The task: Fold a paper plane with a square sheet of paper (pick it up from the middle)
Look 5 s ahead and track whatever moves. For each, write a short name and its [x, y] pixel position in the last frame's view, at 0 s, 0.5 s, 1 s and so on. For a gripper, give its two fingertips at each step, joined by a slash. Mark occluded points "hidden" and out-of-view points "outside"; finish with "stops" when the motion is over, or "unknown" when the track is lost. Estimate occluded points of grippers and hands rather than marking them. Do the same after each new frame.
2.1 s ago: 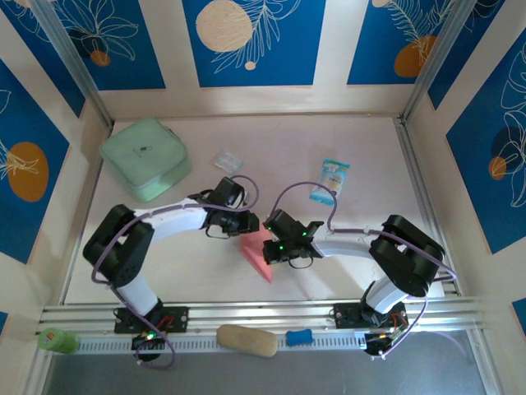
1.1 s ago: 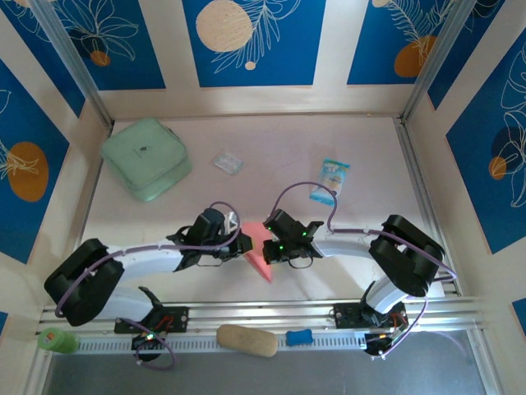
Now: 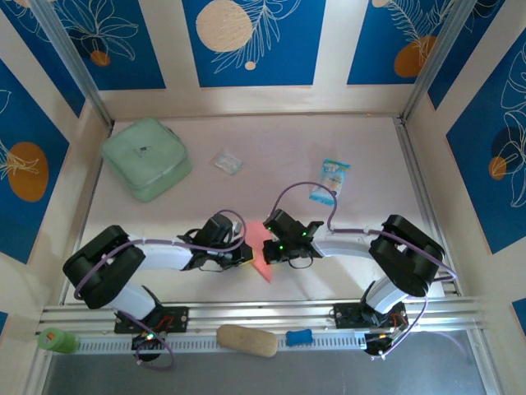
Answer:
robot's right gripper: [268, 255]/[268, 255] [268, 255]/[270, 255] [264, 257]/[267, 257] [253, 267]/[254, 267] [260, 273]/[261, 273] [269, 282]/[270, 282] [266, 273]/[267, 273] [258, 270]/[259, 270] [268, 279]/[268, 279] [266, 272]/[267, 272] [263, 271]/[264, 271]

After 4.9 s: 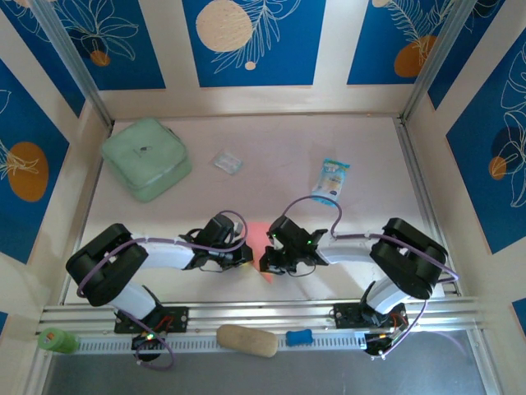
robot's left gripper: [253, 259]/[253, 259] [256, 252]/[256, 252] [256, 259]/[256, 259] [252, 254]/[252, 254] [245, 248]/[245, 248] [239, 243]/[239, 243] [249, 248]/[249, 248] [250, 253]/[250, 253] stops
robot's right gripper: [262, 269]/[263, 269] [263, 271]/[263, 271] [263, 271]/[263, 271] [263, 271]/[263, 271] [263, 270]/[263, 270] [263, 270]/[263, 270] [264, 271]/[264, 271] [262, 268]/[262, 268] [253, 264]/[253, 264] [270, 282]/[271, 282] [271, 270]/[272, 271]

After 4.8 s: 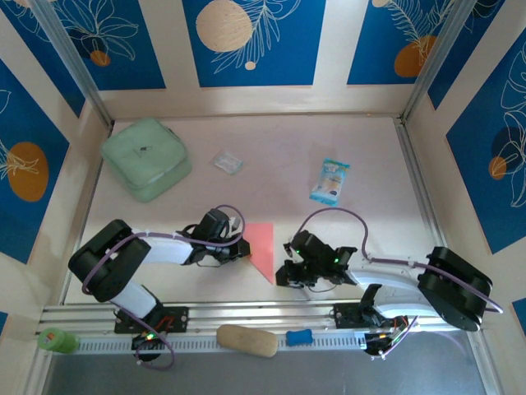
robot's left gripper: [250, 252]/[250, 252] [250, 252]/[250, 252] [249, 248]/[249, 248] [257, 261]/[257, 261] [252, 258]/[252, 258] [241, 250]/[241, 250] [234, 243]/[234, 243] [232, 248]/[237, 245] [236, 252]/[242, 248] stops
robot's right gripper: [277, 281]/[279, 282] [263, 267]/[264, 267] [264, 272]/[265, 272] [265, 272]/[265, 272] [265, 271]/[265, 271] [267, 270]/[267, 270] [274, 269]/[276, 269] [283, 256]/[288, 257] [282, 258]/[288, 260] [278, 257]/[283, 259] [277, 258]/[282, 259]

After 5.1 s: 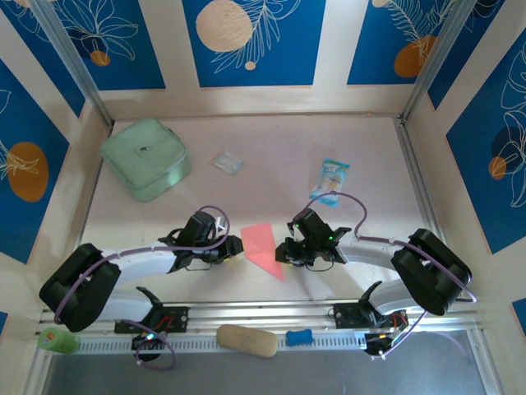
robot's left gripper: [236, 253]/[244, 249] [236, 253]/[244, 249] [236, 253]/[244, 249] [236, 252]/[245, 247] [238, 249]/[250, 243] [242, 247]/[252, 241] [243, 247]/[253, 240] [244, 246]/[253, 240] [246, 245]/[251, 242] [248, 243]/[249, 243] [248, 240]/[248, 240]

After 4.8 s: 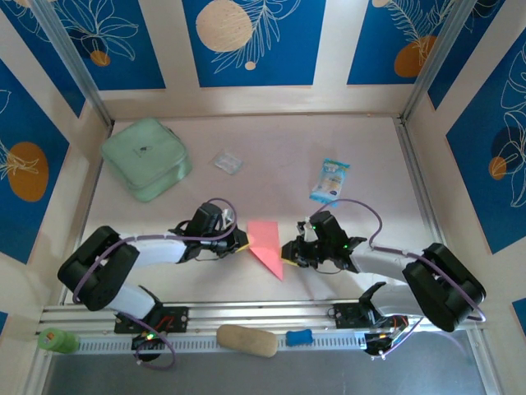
pink folded paper: [266, 245] [262, 244] [257, 245] [255, 247] [253, 244] [249, 242] stops
robot's left gripper: [249, 242]/[249, 242] [244, 241]/[244, 241] [241, 242]/[241, 242] [239, 244]/[239, 244] [237, 242]/[237, 242] [234, 240]/[234, 240] [233, 239]/[233, 239] [233, 240]/[233, 240] [233, 239]/[233, 239] [233, 239]/[233, 239] [227, 244]/[238, 235]
robot's right gripper: [281, 255]/[284, 257] [284, 254]/[292, 258] [287, 248]/[296, 253] [290, 249]/[300, 255] [283, 237]/[292, 239] [267, 251]/[276, 247] [254, 260]/[261, 252] [252, 259]/[258, 250] [252, 256]/[257, 249] [254, 257]/[258, 252] [256, 258]/[259, 255]

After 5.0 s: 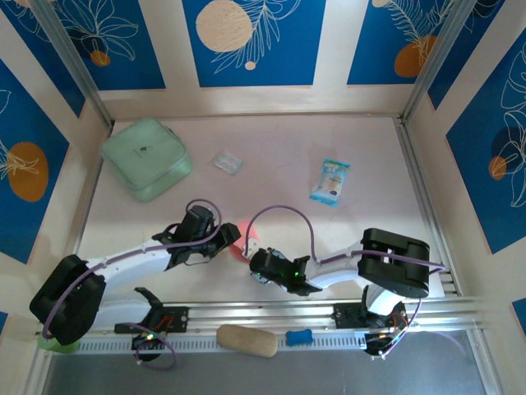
robot's left gripper: [226, 244]/[238, 235] [228, 242]/[240, 233] [233, 238]/[238, 234] [236, 235]/[236, 235] [230, 238]/[241, 230] [233, 238]/[246, 229] [241, 234]/[242, 233] [241, 230]/[241, 230] [241, 230]/[241, 230] [241, 230]/[241, 230] [238, 232]/[242, 228]

